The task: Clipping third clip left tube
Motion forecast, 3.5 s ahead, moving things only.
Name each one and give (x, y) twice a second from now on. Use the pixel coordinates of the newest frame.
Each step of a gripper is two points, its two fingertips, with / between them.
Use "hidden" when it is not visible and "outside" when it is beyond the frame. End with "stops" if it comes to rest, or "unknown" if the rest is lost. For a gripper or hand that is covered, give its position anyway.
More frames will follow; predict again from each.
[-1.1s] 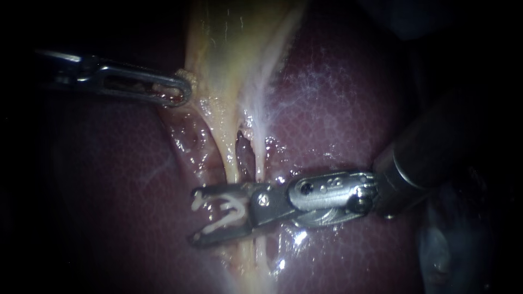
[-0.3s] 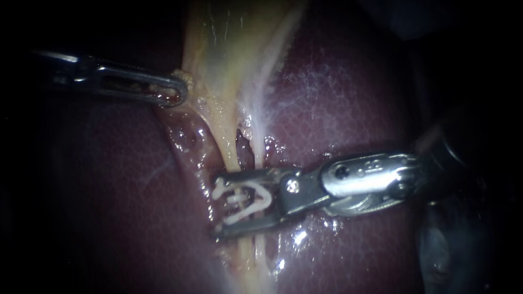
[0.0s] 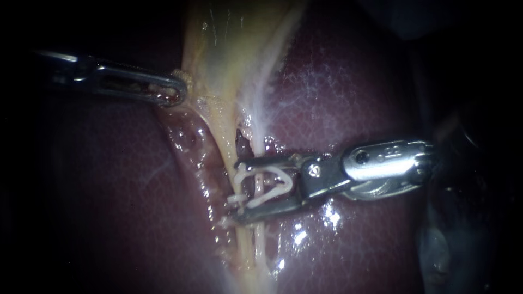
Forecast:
white surgical clip: (263, 185) (258, 184) (253, 182) (236, 172) (226, 158) (222, 153) stops
right gripper: (238, 166)/(224, 220) (235, 167)/(221, 214) (231, 169)/(218, 207) (212, 164)/(205, 196) (202, 147)/(197, 176) (194, 145)/(191, 169) (189, 151)/(187, 166) (186, 152)/(184, 164)

